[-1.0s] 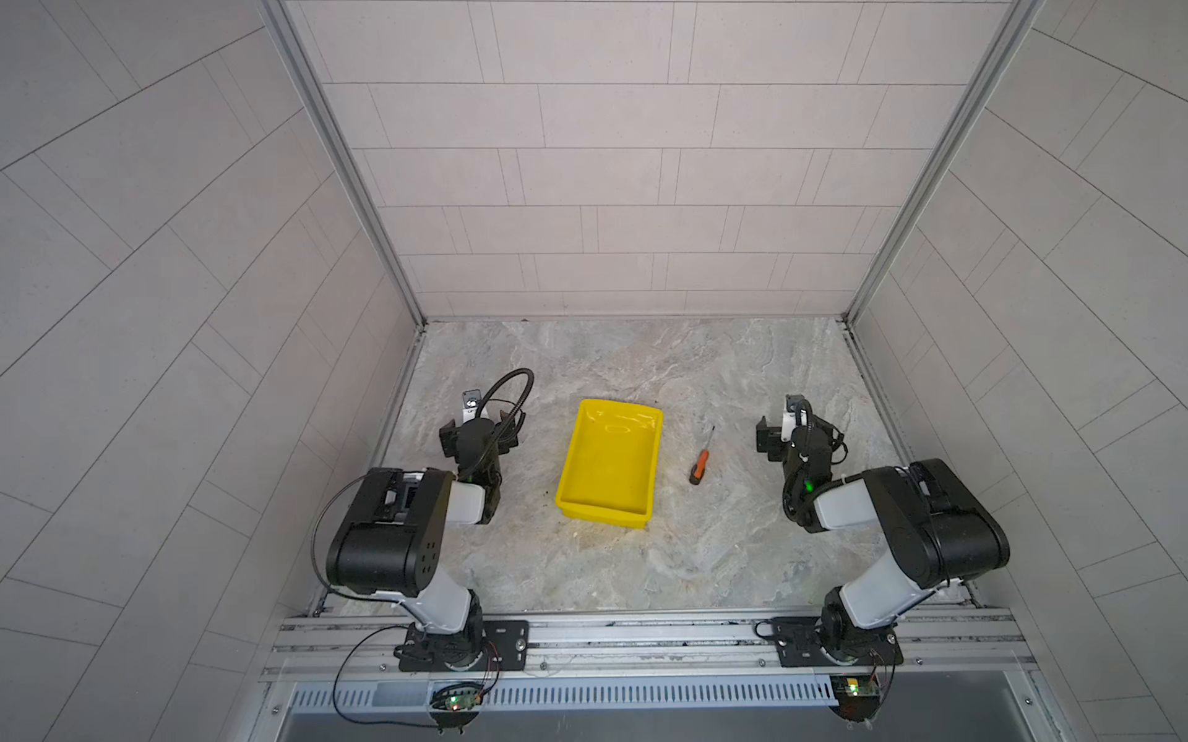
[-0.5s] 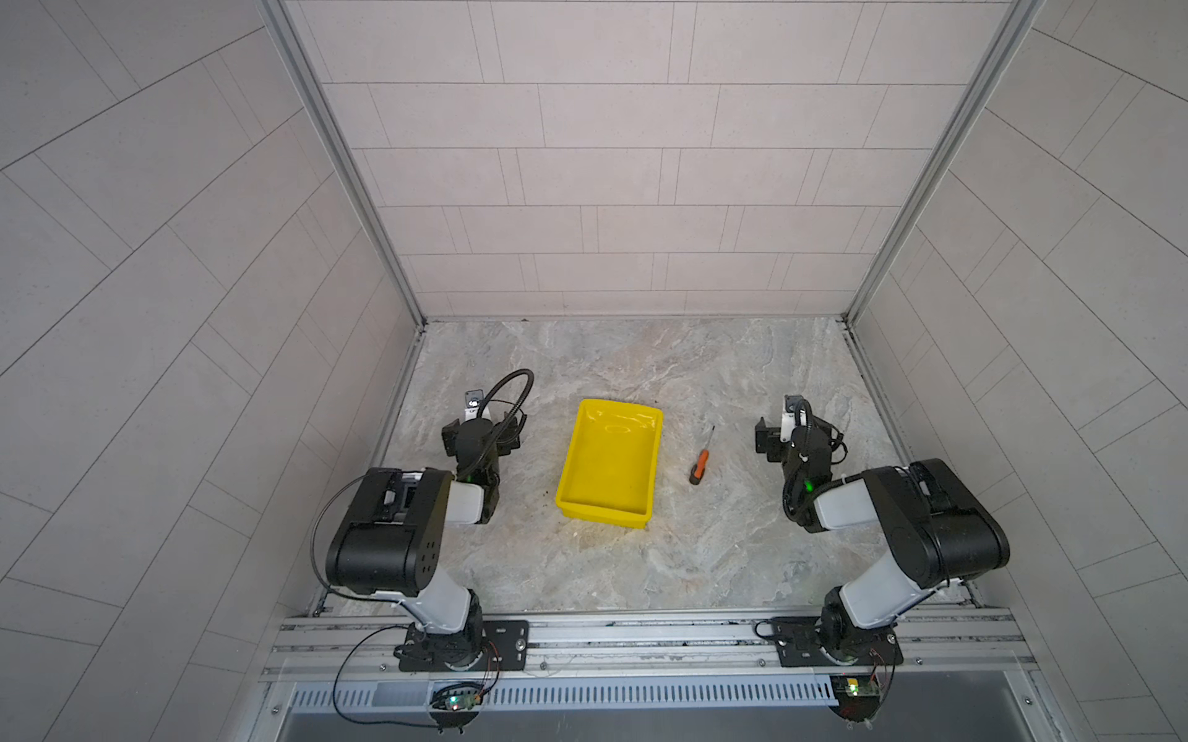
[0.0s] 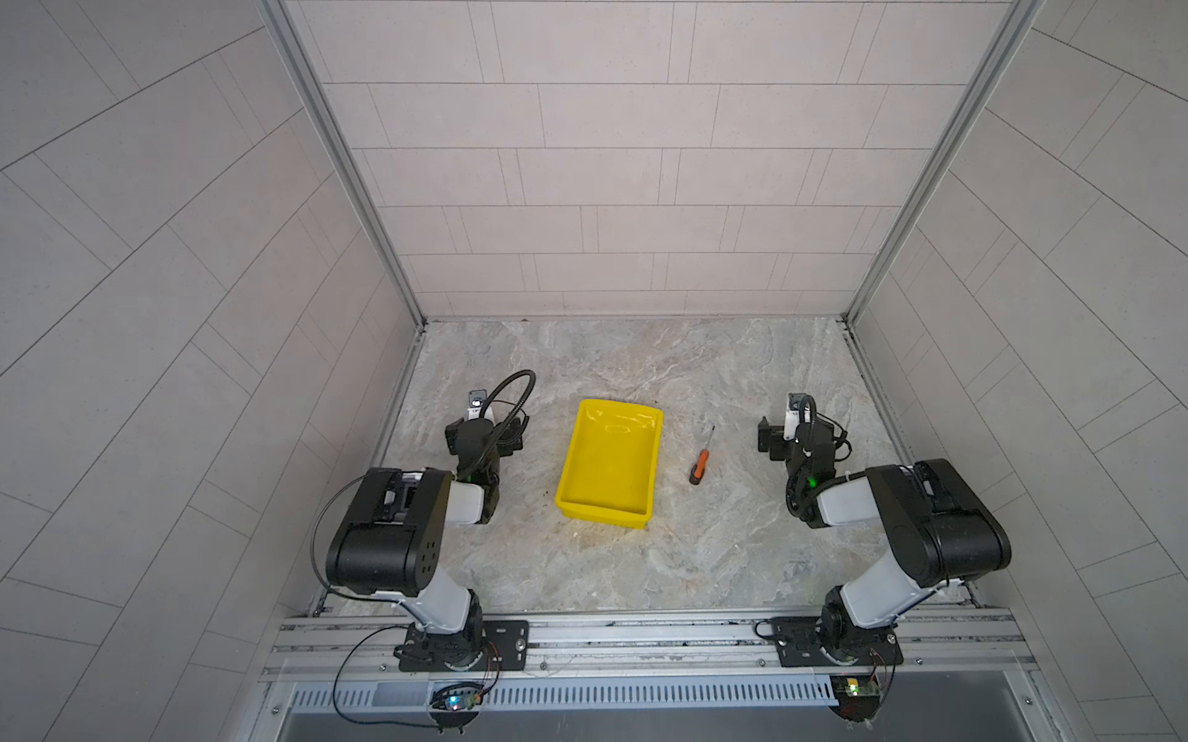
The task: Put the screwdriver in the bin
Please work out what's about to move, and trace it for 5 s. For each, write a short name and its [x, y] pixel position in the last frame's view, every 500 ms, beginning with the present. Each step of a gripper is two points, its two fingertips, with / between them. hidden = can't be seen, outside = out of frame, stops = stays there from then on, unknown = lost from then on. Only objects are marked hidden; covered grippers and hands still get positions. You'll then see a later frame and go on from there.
orange-handled screwdriver: [702, 458] [702, 458] [702, 458] [702, 458] [702, 458] [702, 458] [702, 458] [702, 458] hidden [639, 449] hidden
left gripper: [453, 425]/[523, 416] [453, 427]/[525, 422] [464, 432]/[524, 440] [502, 443]/[520, 439] [507, 471]/[522, 475] [500, 471]/[516, 496] stops
right gripper: [763, 423]/[834, 427] [764, 419]/[836, 424] [778, 417]/[837, 418] [785, 472]/[795, 450] [776, 506]/[781, 480] [737, 494]/[739, 464] [691, 473]/[696, 443] [691, 473]/[696, 443] [689, 475]/[700, 464] [633, 480]/[642, 469] [610, 476]/[619, 463]

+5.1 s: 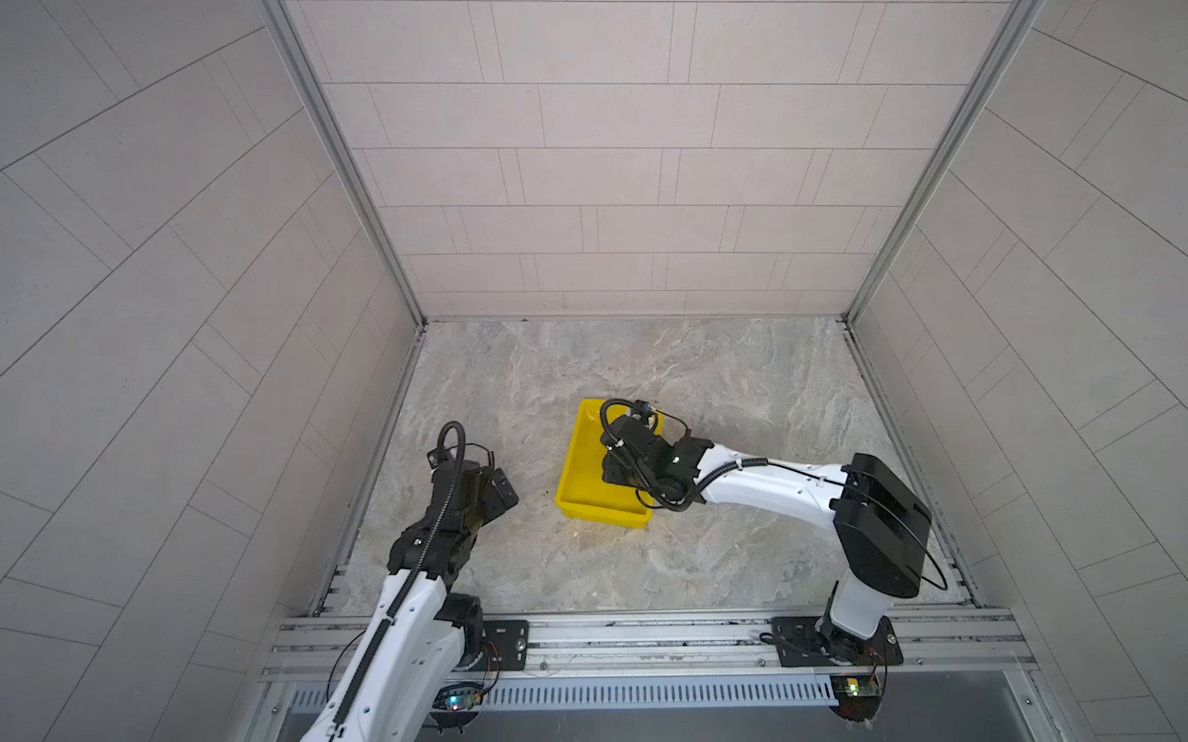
orange-handled screwdriver: hidden [594, 454] [606, 459] [618, 463] stops
left gripper: [499, 471]/[516, 497] [499, 471]/[516, 497] [502, 471]/[519, 497] [503, 471]/[520, 497] [503, 471]/[520, 497] [506, 468]/[522, 496] [481, 461]/[517, 468] [433, 449]/[510, 415] [441, 440]/[516, 415] [442, 436]/[513, 422] [443, 441]/[512, 428]
right gripper: [605, 475]/[614, 462] [639, 466]/[639, 436] [728, 467]/[762, 444] [750, 453]/[815, 443] [752, 435]/[817, 425] [770, 424]/[837, 427] stops

